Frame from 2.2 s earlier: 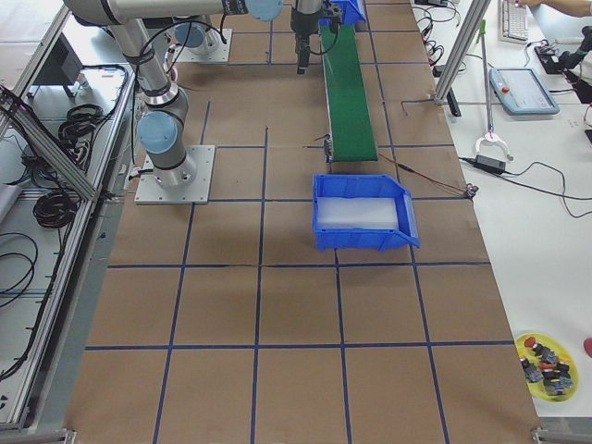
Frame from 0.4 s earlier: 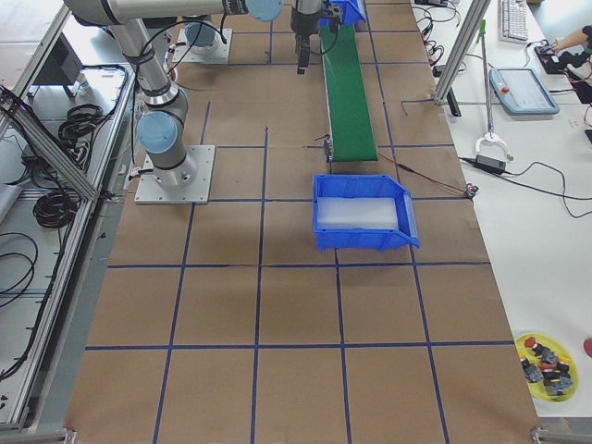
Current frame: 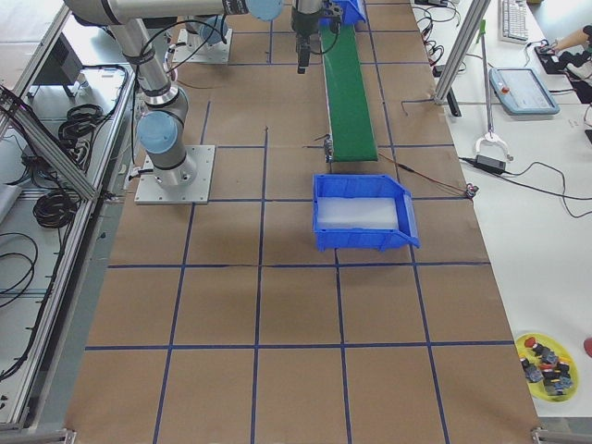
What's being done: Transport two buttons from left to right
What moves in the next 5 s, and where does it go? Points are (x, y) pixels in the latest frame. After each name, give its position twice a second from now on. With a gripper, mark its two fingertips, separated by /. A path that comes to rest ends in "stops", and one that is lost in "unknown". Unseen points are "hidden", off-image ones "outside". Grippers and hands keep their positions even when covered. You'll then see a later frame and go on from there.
robot's left gripper: outside outside outside outside/(319, 4) (315, 3)/(315, 12) (313, 8)/(313, 17) (313, 11)/(313, 17) (315, 4)/(315, 8) outside outside outside

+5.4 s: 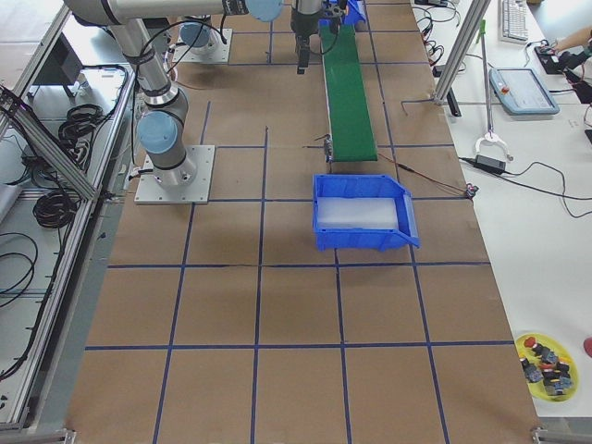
yellow-capped push button: hidden (339, 33) (339, 36) (339, 38) (339, 41) (339, 44) (340, 48) (340, 51) (340, 54) (341, 57) (341, 60)
robot's left gripper: (339, 14)/(340, 19) (338, 30)/(340, 36) (338, 35)/(340, 40) (339, 30)/(342, 40) (339, 13)/(343, 25) outside/(339, 7) outside outside outside outside outside/(334, 6)

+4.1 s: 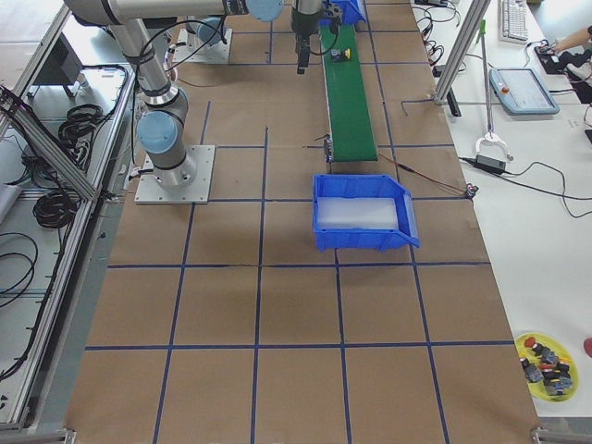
yellow-capped push button: (340, 55) (341, 58) (341, 61) (341, 64) (342, 67) (343, 71) (343, 75) (344, 78) (344, 81) (345, 84) (346, 88)
robot's left gripper: outside outside outside/(334, 8) (334, 8)/(334, 17) (336, 9)/(335, 16) (337, 9)/(336, 12) outside outside outside outside (341, 3)/(342, 7)
robot's right gripper: (299, 54)/(301, 73) (299, 54)/(301, 74) (299, 54)/(301, 74) (299, 54)/(301, 74) (299, 55)/(300, 74) (298, 56)/(299, 75) (298, 56)/(299, 75) (297, 59)/(299, 78) (298, 60)/(300, 79) (300, 61)/(302, 80) (313, 64)/(315, 84)

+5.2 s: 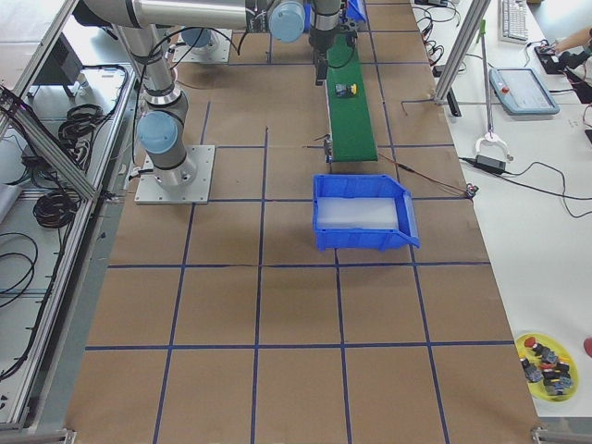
yellow-capped push button: (346, 90) (347, 94) (347, 99) (348, 103) (349, 108) (349, 112) (350, 116) (351, 120) (351, 123) (353, 122) (356, 121)
robot's left gripper: (340, 11)/(341, 15) (339, 25)/(339, 29) (338, 30)/(339, 34) (341, 26)/(342, 34) (342, 11)/(343, 23) outside/(330, 9) outside stops
robot's right gripper: (318, 66)/(321, 85) (325, 70)/(327, 89) (335, 79)/(338, 98) (347, 88)/(351, 107) (350, 97)/(353, 116) (354, 102)/(355, 120) (353, 106)/(354, 124) (350, 111)/(350, 129) (346, 116)/(347, 133) (349, 122)/(350, 130) (350, 118)/(350, 126)

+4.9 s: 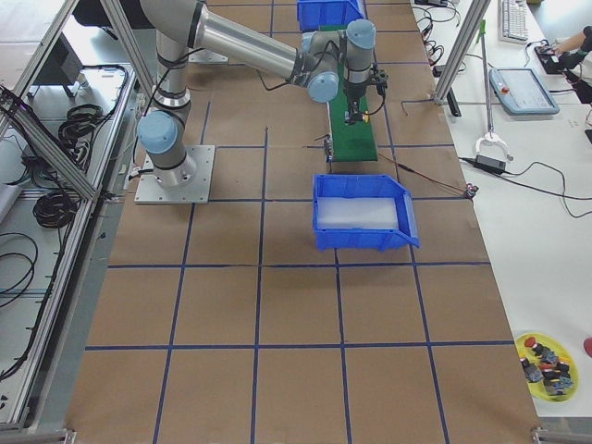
yellow-capped push button: (356, 117) (357, 154) (355, 179) (350, 196) (345, 212) stops
red-capped push button: hidden (341, 61) (342, 63) (342, 66) (342, 70) (343, 73) (344, 76) (344, 80) hidden hidden hidden
robot's right gripper: (350, 117)/(350, 125) (354, 148)/(355, 158) (350, 180)/(352, 190) (345, 200)/(348, 210) (340, 210)/(342, 220) (339, 214)/(341, 224) (340, 210)/(343, 225) (345, 198)/(349, 215) (351, 165)/(355, 190) (355, 117)/(360, 139) (353, 86)/(353, 107)

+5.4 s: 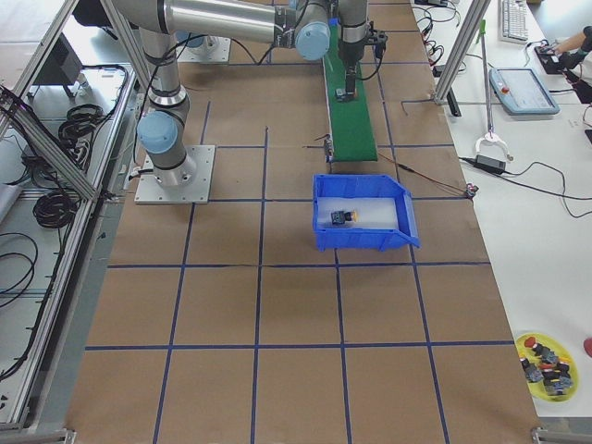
red-capped push button: (346, 94) (347, 98) (347, 102) (348, 106) (349, 111) (350, 115) (350, 119) (351, 123) (355, 125) (364, 125) (372, 124)
robot's right gripper: (350, 80)/(350, 98) (347, 84)/(346, 102) (348, 87)/(348, 106) (346, 97)/(345, 117) (347, 101)/(346, 121) (347, 101)/(346, 121) (348, 105)/(347, 125) (347, 115)/(346, 134) (346, 121)/(345, 136) (356, 121)/(357, 129) (368, 127)/(370, 136)

